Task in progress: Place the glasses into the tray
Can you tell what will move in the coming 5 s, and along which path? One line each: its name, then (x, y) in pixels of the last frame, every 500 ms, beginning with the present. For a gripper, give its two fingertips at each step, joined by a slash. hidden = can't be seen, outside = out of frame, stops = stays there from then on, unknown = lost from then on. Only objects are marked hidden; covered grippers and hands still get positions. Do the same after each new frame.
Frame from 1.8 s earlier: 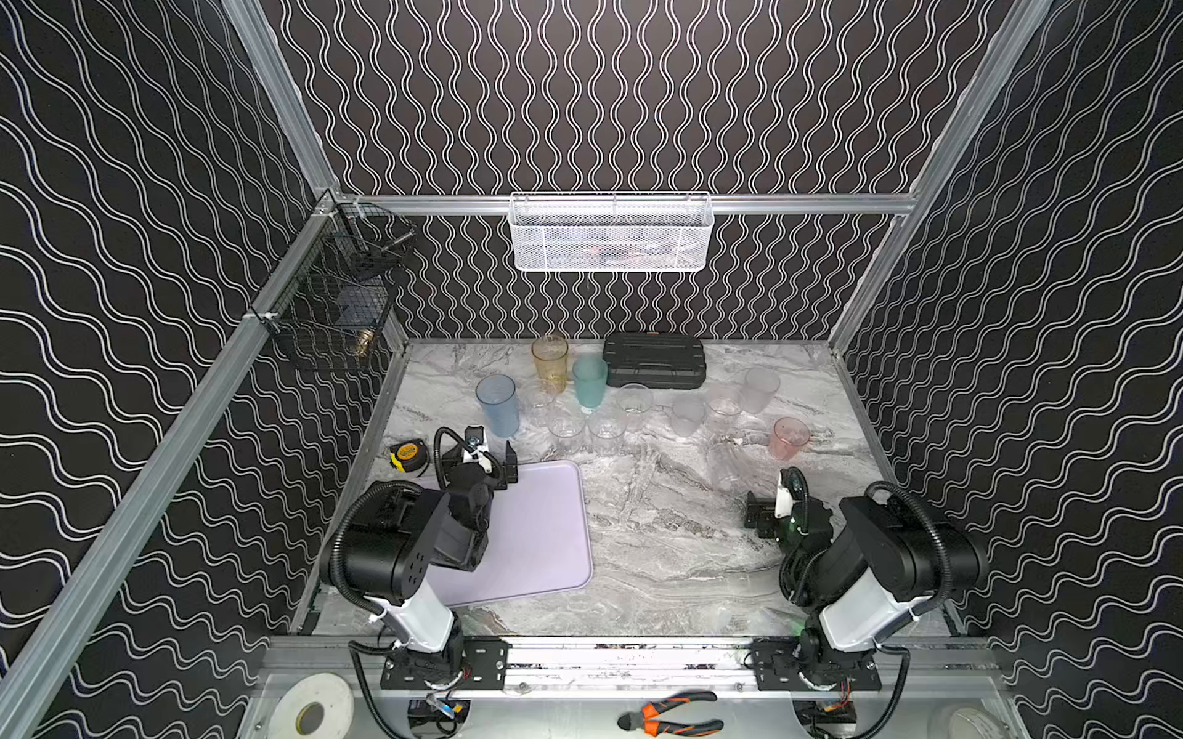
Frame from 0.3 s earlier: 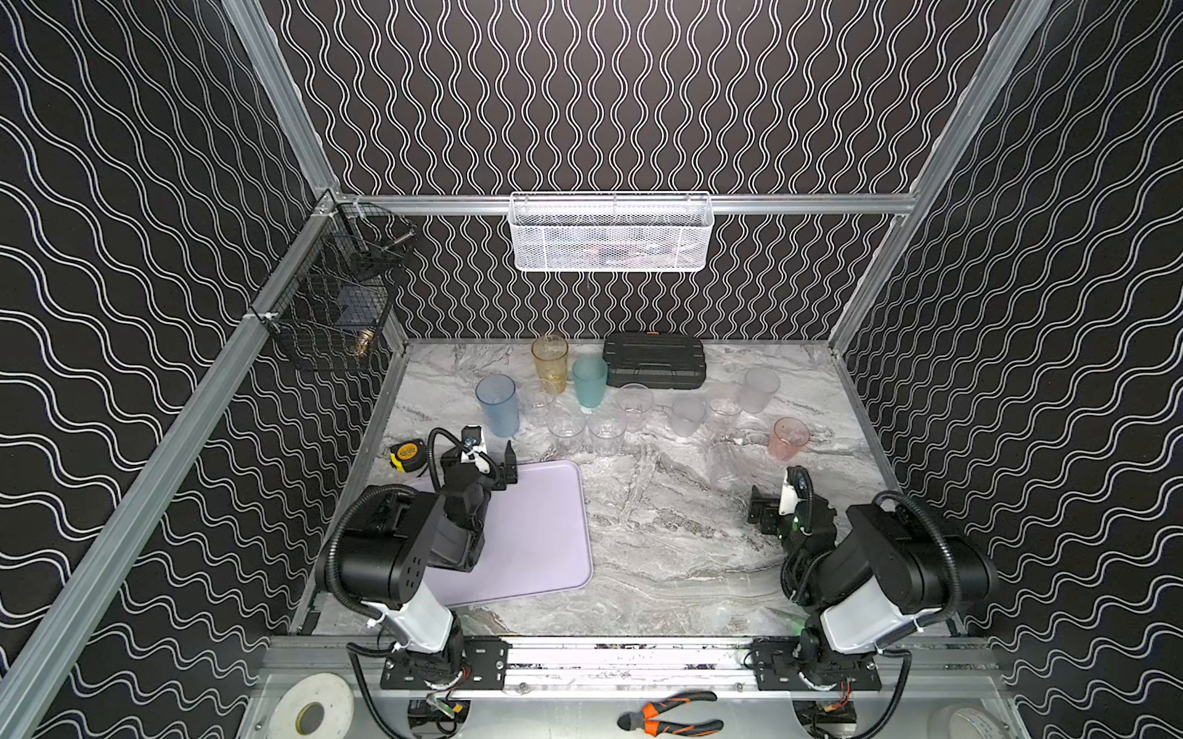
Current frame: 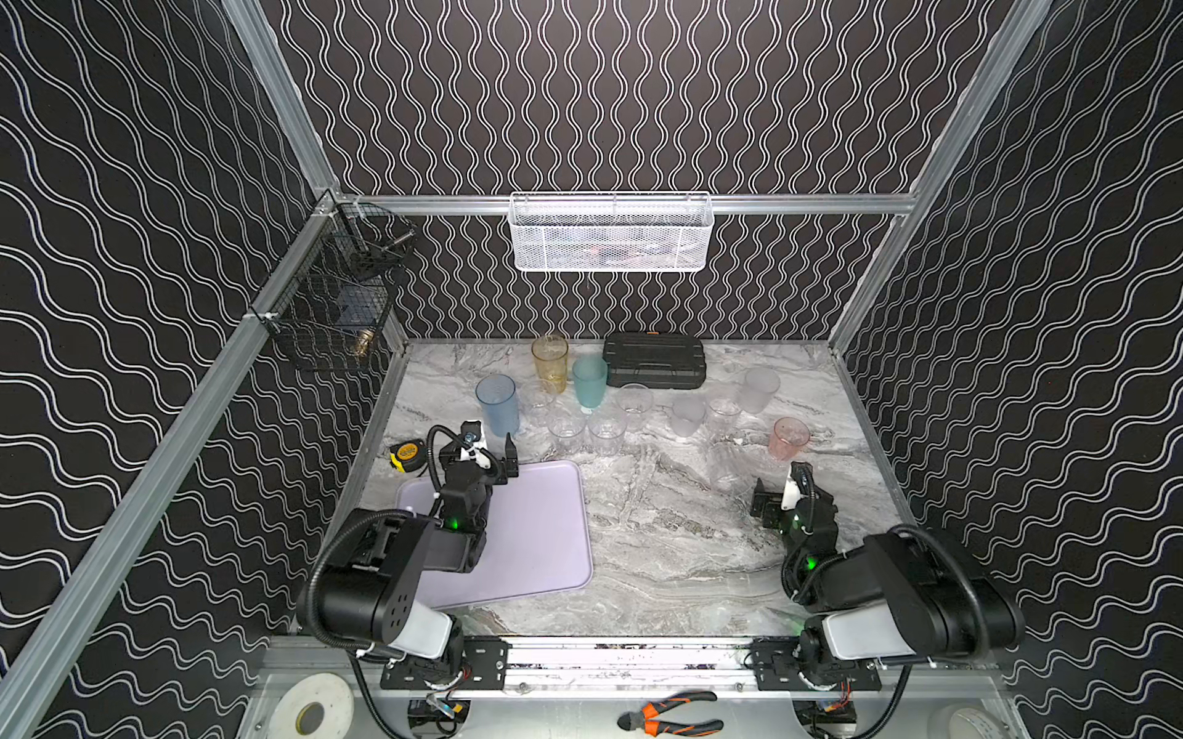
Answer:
robot's left gripper: (462, 437)/(508, 436) (469, 418)/(519, 412) (470, 396)/(520, 382) (498, 441)/(541, 433) (509, 465)/(549, 457) (513, 466)/(552, 458) (513, 466)/(552, 458) (513, 466)/(552, 458) (501, 458)/(542, 448) (483, 471)/(522, 459) (468, 487)/(505, 469)
robot's right gripper: (760, 482)/(808, 485) (768, 434)/(814, 450) (743, 440)/(773, 462) (659, 502)/(691, 504) (654, 516)/(688, 511) (670, 522)/(706, 514) (692, 524)/(728, 518) (683, 529)/(717, 523) (616, 526)/(641, 519) (583, 521)/(603, 514) (581, 514)/(592, 511)

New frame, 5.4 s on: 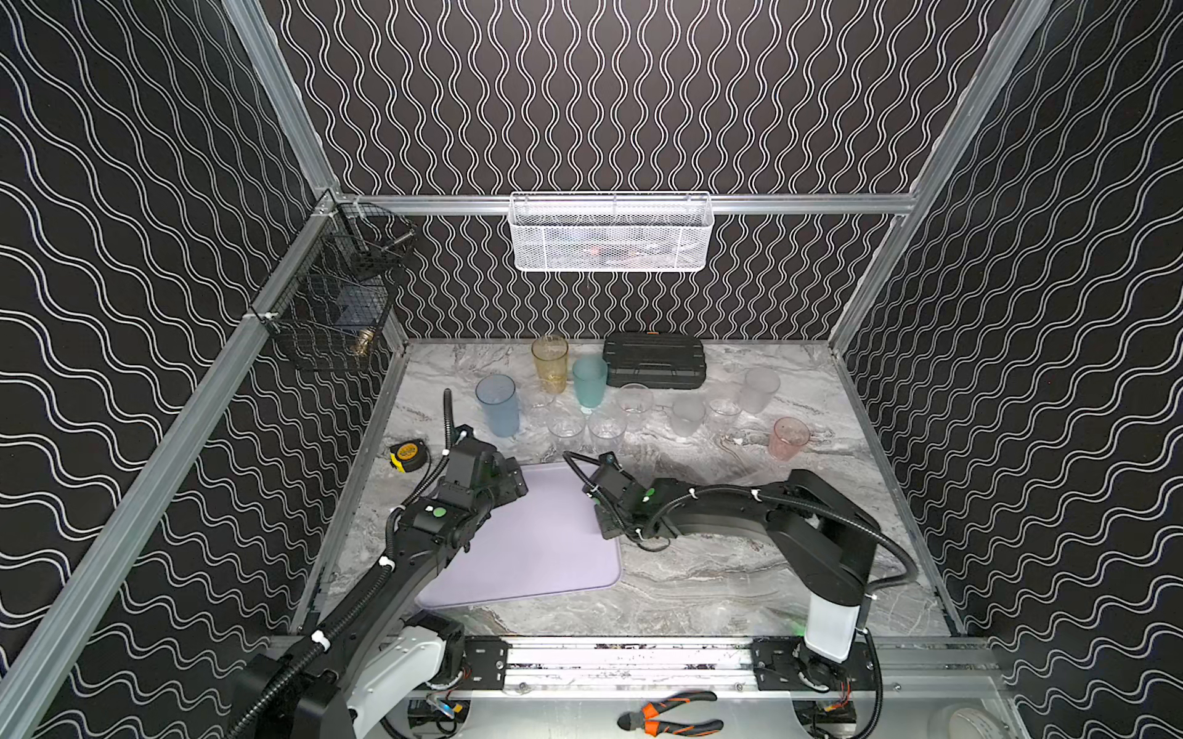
lavender tray: (516, 532) (584, 530) (604, 528) stops
robot's left gripper: (483, 483)/(520, 470) (557, 483)/(590, 485) (537, 518)/(546, 517) (486, 519)/(495, 515) (501, 469)/(520, 463) (450, 395)/(478, 383) (463, 379)/(483, 371) (475, 390)/(492, 384) (472, 400)/(495, 393) (491, 411)/(505, 408) (491, 412)/(492, 411)
robot's right gripper: (611, 513)/(617, 511) (684, 516)/(689, 514) (691, 517)/(697, 515) (696, 513)/(702, 512) (680, 492)/(699, 490) (644, 444)/(668, 444) (625, 446)/(646, 448) (623, 453)/(644, 454) (623, 456)/(643, 458) (616, 461)/(637, 461) (614, 460)/(635, 460)

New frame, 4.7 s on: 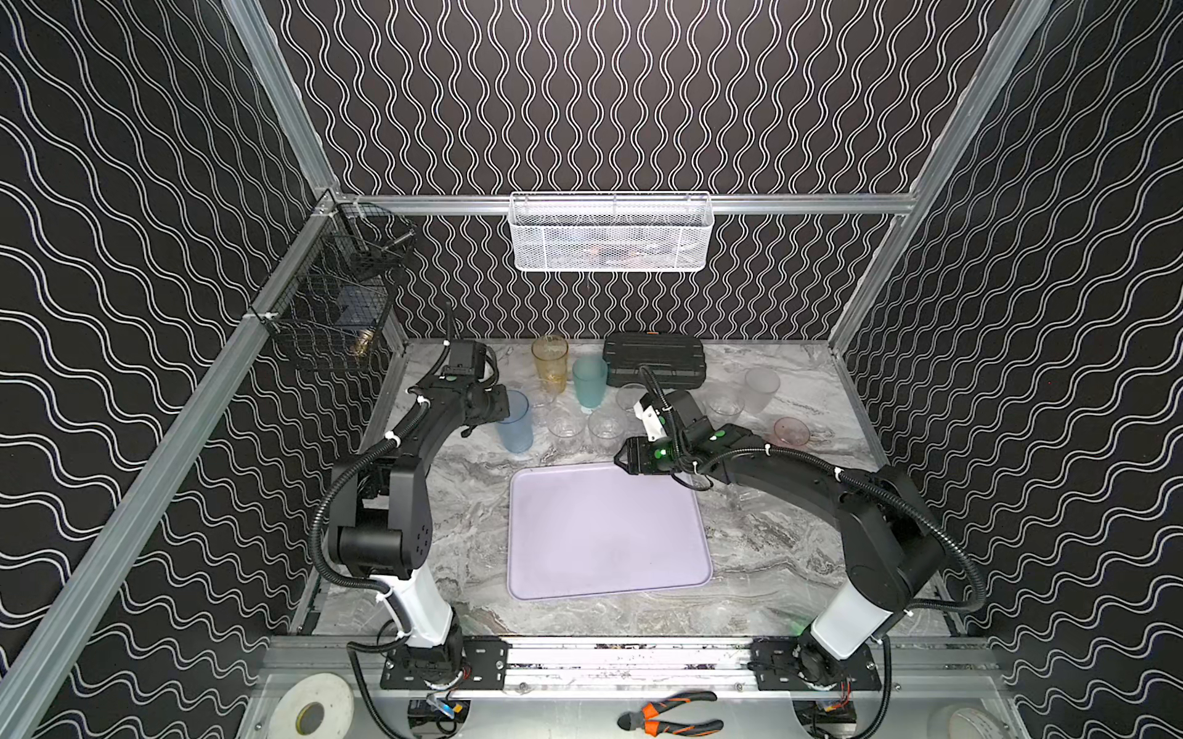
blue glass: (512, 419) (508, 397) (522, 418) (532, 462) (531, 478) stops
robot's left gripper: (491, 411)/(501, 409) (486, 398)/(489, 398) (503, 397)/(506, 397) (509, 461)/(512, 461) (510, 472)/(513, 473) (506, 466)/(515, 468) (501, 436)/(522, 438) (480, 391)/(504, 387) (519, 346)/(539, 341) (530, 351)/(548, 349) (539, 351)/(548, 350)
robot's right gripper: (615, 461)/(635, 461) (614, 460)/(635, 460) (614, 460)/(635, 460) (596, 481)/(617, 479) (599, 484)/(620, 481) (601, 485)/(622, 482) (606, 472)/(628, 468) (614, 417)/(637, 416) (608, 425)/(630, 425) (607, 434)/(628, 433) (607, 437)/(628, 437)

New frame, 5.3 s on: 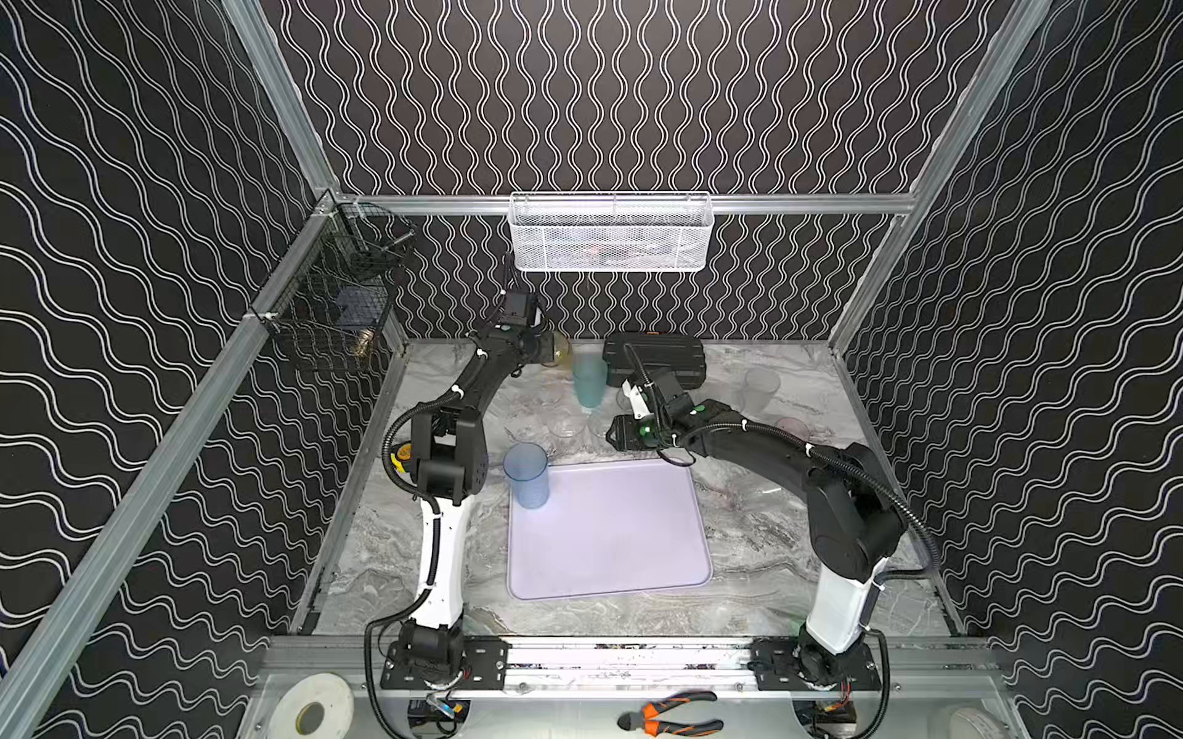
amber glass: (555, 351) (548, 341) (542, 331) (556, 350) (586, 423) (570, 479) (543, 508) (532, 518) stops
robot's left gripper: (539, 349)/(542, 349) (534, 341)/(536, 341) (523, 327)/(526, 327) (541, 338)/(544, 338) (574, 416)/(577, 417) (549, 475)/(552, 476) (520, 503)/(523, 504) (510, 510)/(513, 511) (505, 508)/(518, 512) (504, 478)/(522, 482) (487, 416)/(515, 415)
robot's right gripper: (606, 438)/(628, 437) (605, 439)/(627, 438) (604, 438)/(626, 437) (596, 389)/(622, 386) (603, 415)/(630, 409) (617, 465)/(642, 458) (621, 488)/(645, 481) (621, 492)/(645, 486) (619, 492)/(643, 486) (604, 465)/(628, 459) (610, 399)/(634, 399)

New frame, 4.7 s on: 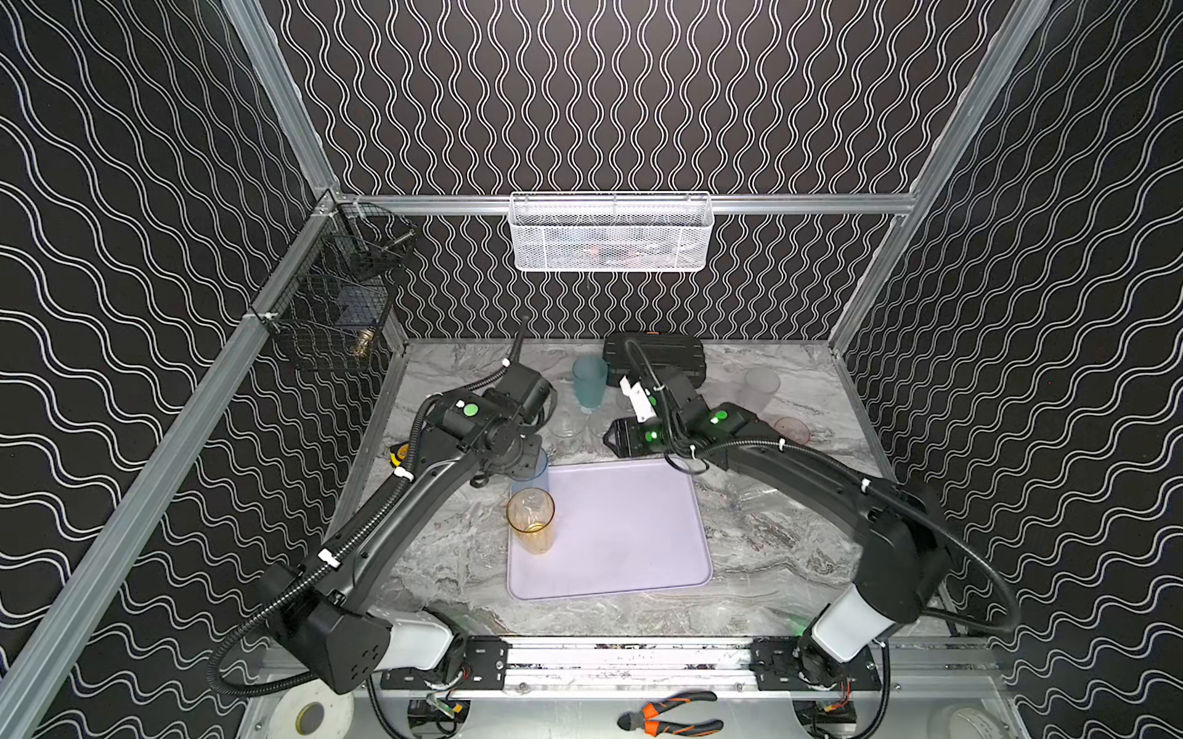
teal glass: (590, 381) (590, 381) (591, 382) (591, 386) (588, 384) (588, 386) (589, 375) (589, 365) (594, 396) (604, 490) (597, 562)
robot's left gripper: (503, 458)/(520, 461) (479, 408)/(512, 404) (489, 406)/(520, 403) (496, 404)/(526, 403) (495, 403)/(526, 401) (495, 402)/(525, 401) (495, 404)/(525, 403) (495, 404)/(526, 403) (482, 386)/(515, 384) (476, 400)/(510, 398) (478, 417)/(511, 415)
robot's right gripper: (604, 440)/(629, 436) (604, 383)/(628, 384) (596, 376)/(617, 376) (598, 376)/(609, 376) (601, 364)/(602, 364) (594, 367)/(609, 367) (595, 377)/(604, 377) (600, 368)/(602, 368) (608, 364)/(609, 363) (622, 481)/(624, 480) (612, 549)/(614, 547)

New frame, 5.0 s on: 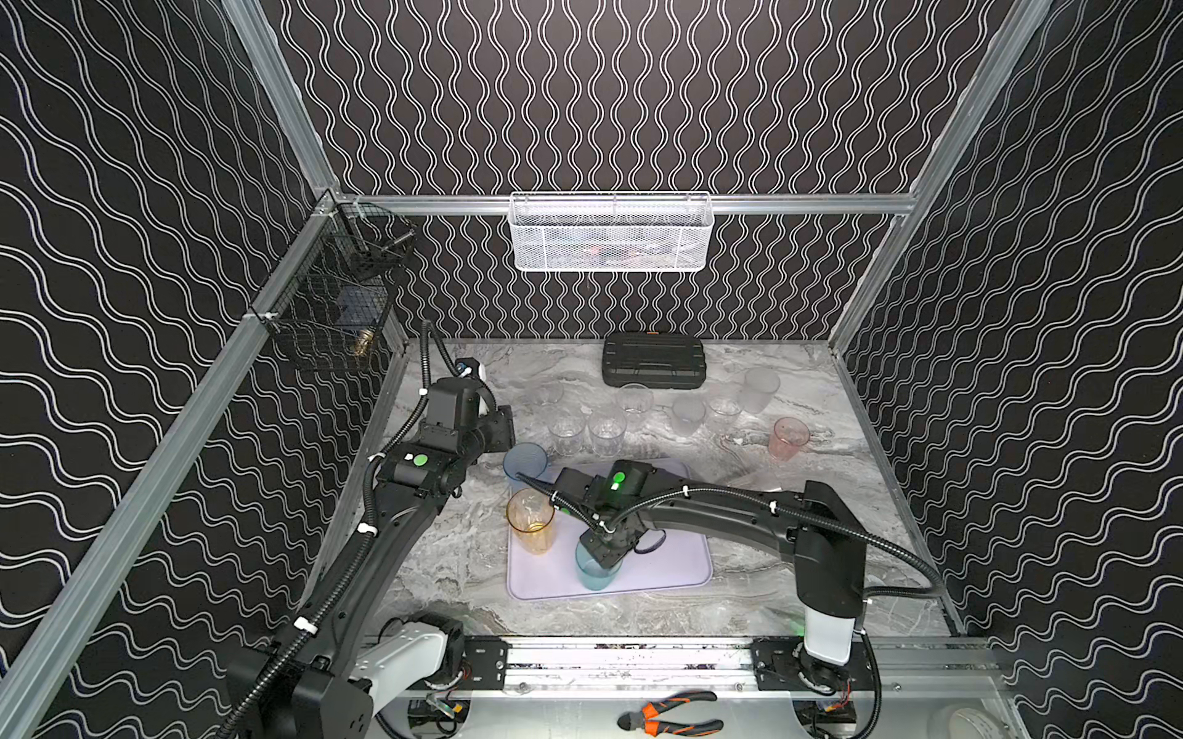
teal glass: (597, 562) (566, 567) (566, 567) (569, 563) (573, 565) (555, 563) (538, 565) (530, 562) stops
robot's right gripper: (612, 549)/(614, 547) (580, 554)/(582, 553) (578, 558)/(586, 552) (583, 558)/(597, 550) (583, 564)/(592, 561) (566, 560)/(575, 557) (548, 556)/(558, 555) (537, 554)/(552, 552) (532, 559)/(548, 557) (534, 546)/(558, 543) (593, 472)/(616, 472)

